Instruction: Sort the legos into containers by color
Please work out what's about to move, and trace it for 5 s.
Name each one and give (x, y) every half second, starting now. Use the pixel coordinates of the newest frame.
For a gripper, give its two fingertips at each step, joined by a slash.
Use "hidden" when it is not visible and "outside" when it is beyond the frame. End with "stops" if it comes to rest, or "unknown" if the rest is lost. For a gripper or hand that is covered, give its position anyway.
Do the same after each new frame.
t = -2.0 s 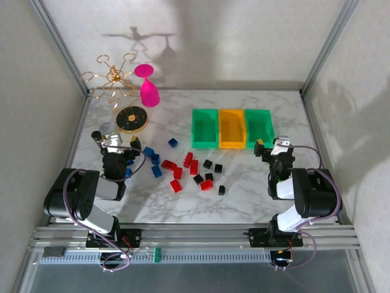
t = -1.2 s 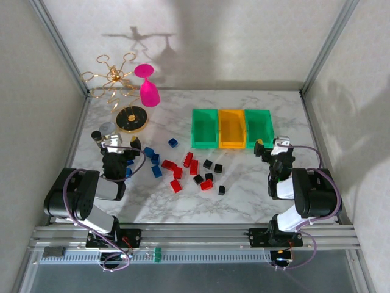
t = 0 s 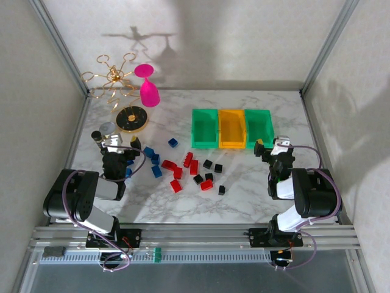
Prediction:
black lego brick: (218, 168) (218, 168) (218, 168) (218, 168) (218, 168) hidden hidden hidden hidden hidden (204, 132)
robot's left gripper: (112, 141)/(133, 137) (106, 137)/(128, 132) (101, 146)/(120, 136) (120, 152)/(135, 141) (155, 167)/(172, 162) (166, 169)/(184, 165) (165, 166)/(184, 162) (165, 166)/(184, 161) (162, 156)/(181, 149) (155, 150)/(173, 142) (158, 150)/(176, 142)
robot's right gripper: (261, 140)/(282, 143) (265, 136)/(287, 140) (276, 127)/(294, 138) (251, 142)/(269, 151) (223, 163)/(242, 166) (216, 167)/(230, 168) (213, 167)/(222, 168) (216, 166)/(222, 166) (208, 143)/(214, 143) (203, 128)/(210, 128) (203, 122)/(213, 121)

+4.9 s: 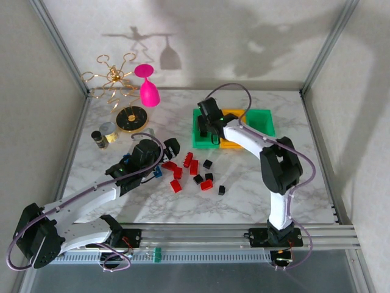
black lego brick: (222, 190) (222, 190) (222, 190) hidden hidden hidden hidden hidden hidden (210, 131) (210, 131)
robot's left gripper: (156, 149)/(174, 141) (166, 155)/(185, 150) (171, 170)/(189, 166) (174, 173)/(193, 170) (174, 173)/(192, 170) (168, 165)/(187, 161) (157, 152)/(176, 146) (155, 151)/(174, 145) (155, 150)/(173, 144) (161, 163)/(179, 158) (163, 167)/(180, 161)
robot's right gripper: (202, 122)/(212, 122) (211, 141)/(224, 142) (216, 173)/(231, 174) (218, 189)/(229, 190) (219, 189)/(224, 189) (215, 159)/(219, 159) (208, 131)/(212, 131) (206, 127)/(213, 126) (202, 124)/(213, 124) (204, 153)/(218, 152) (203, 163)/(217, 164)

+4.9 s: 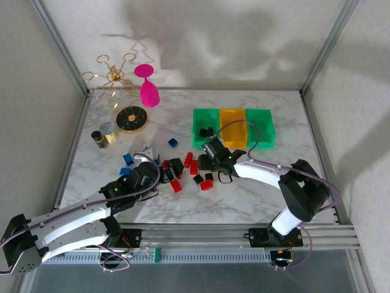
robot's left gripper: (163, 167)/(180, 161) (162, 167)/(179, 161) (161, 167)/(179, 160) (160, 158)/(178, 152) (155, 151)/(174, 144) (156, 146)/(174, 139) (159, 150)/(177, 143) (165, 164)/(182, 158) (167, 170)/(184, 164) stops
robot's right gripper: (202, 163)/(217, 163) (201, 162)/(212, 163) (204, 162)/(210, 162) (200, 141)/(207, 141) (203, 123)/(209, 123) (199, 117)/(209, 116) (205, 123)/(217, 123) (207, 154)/(220, 153) (203, 171)/(217, 171) (205, 174)/(216, 174) (206, 174)/(213, 174)

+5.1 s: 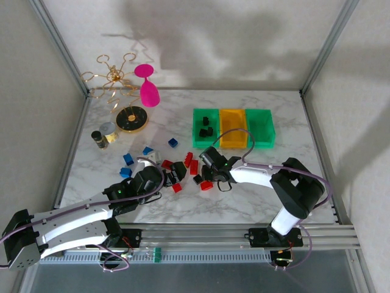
robot's left gripper: (166, 170)/(183, 164) (167, 167)/(184, 162) (162, 156)/(180, 150) (160, 150)/(178, 143) (161, 149)/(179, 142) (161, 153)/(178, 145) (160, 166)/(176, 158) (157, 171)/(173, 163) (154, 172)/(170, 164) (153, 172)/(170, 164) (154, 167)/(171, 160)
robot's right gripper: (206, 174)/(213, 174) (207, 164)/(213, 164) (208, 134)/(214, 134) (204, 122)/(211, 121) (202, 120)/(212, 119) (206, 129)/(218, 129) (199, 159)/(213, 157) (192, 180)/(205, 175) (191, 179)/(200, 174) (193, 179)/(199, 175) (195, 164)/(201, 162)

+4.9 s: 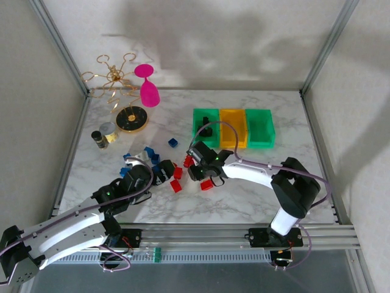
red lego brick: (207, 185) (207, 185) (207, 185) (207, 185) (207, 185) (207, 185) (207, 185) (206, 185) (205, 184) (208, 176) (224, 148)
robot's left gripper: (154, 170)/(170, 163) (155, 159)/(172, 152) (157, 151)/(175, 143) (159, 149)/(177, 142) (160, 151)/(177, 144) (166, 164)/(183, 159) (162, 170)/(179, 163) (160, 170)/(177, 163) (159, 170)/(176, 163) (159, 170)/(176, 163) (163, 163)/(181, 157)
robot's right gripper: (193, 173)/(199, 170) (200, 138)/(207, 136) (204, 117)/(210, 117) (200, 115)/(210, 114) (207, 123)/(220, 123) (209, 152)/(223, 152) (205, 176)/(221, 176) (202, 184)/(216, 184) (202, 184)/(210, 183) (201, 179)/(206, 179) (220, 150)/(224, 150)

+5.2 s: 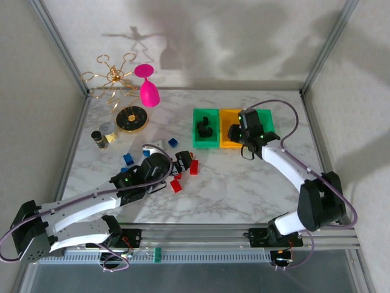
robot's left gripper: (168, 159)/(187, 153) (171, 153)/(190, 147) (170, 152)/(189, 146) (163, 156)/(181, 150) (155, 165)/(173, 158) (152, 168)/(170, 160) (152, 168)/(169, 160) (153, 168)/(170, 160) (159, 166)/(176, 159) (168, 158)/(186, 151) (171, 151)/(189, 144)
robot's right gripper: (232, 132)/(237, 133) (232, 122)/(239, 123) (231, 118)/(241, 120) (218, 138)/(229, 139) (195, 161)/(209, 160) (186, 167)/(199, 165) (190, 169)/(199, 167) (195, 171)/(201, 170) (207, 161)/(213, 161) (226, 134)/(232, 135) (230, 121)/(236, 122)

